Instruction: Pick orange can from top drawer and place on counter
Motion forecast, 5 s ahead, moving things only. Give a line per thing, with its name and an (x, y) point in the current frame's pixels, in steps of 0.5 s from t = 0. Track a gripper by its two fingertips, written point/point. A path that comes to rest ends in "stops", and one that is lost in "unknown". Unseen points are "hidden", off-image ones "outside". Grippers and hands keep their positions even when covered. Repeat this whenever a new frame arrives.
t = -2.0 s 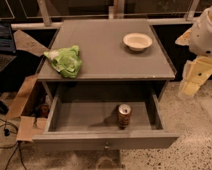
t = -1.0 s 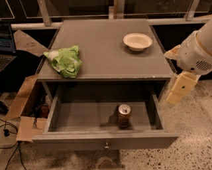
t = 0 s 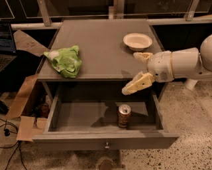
robot gripper: (124, 92)/(134, 54) (123, 96)/(132, 58) (126, 109)/(131, 70) (128, 120)/(135, 80) (131, 131)/(139, 91) (130, 130)/(139, 91) (131, 131)/(140, 92) (129, 127)/(139, 90) (127, 125)/(136, 91) (122, 123)/(135, 90) (122, 123)/(136, 91)

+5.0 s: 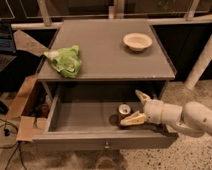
orange can: (124, 116) (124, 116) (124, 116) (124, 115) (124, 113) (124, 114) (124, 114) (126, 109) (130, 101) (133, 90) (133, 76)
robot gripper: (122, 123)/(136, 91) (119, 124)/(133, 94) (117, 124)/(130, 95) (116, 118)/(125, 98) (116, 114)/(123, 101) (117, 114)/(122, 101) (117, 115)/(121, 102) (120, 109)/(124, 95) (124, 103)/(127, 87) (128, 91)/(131, 74) (127, 78)/(131, 59)

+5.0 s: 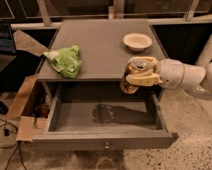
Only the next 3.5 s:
orange can: (133, 76) (126, 66) (123, 60) (122, 56) (119, 48) (116, 43) (116, 41) (99, 53)
robot gripper: (127, 78)/(131, 59) (119, 65)/(127, 50) (116, 58)/(125, 44) (115, 54)/(125, 41) (112, 47)/(119, 33) (109, 42)/(116, 28) (109, 40)/(116, 27) (111, 47)/(122, 23)

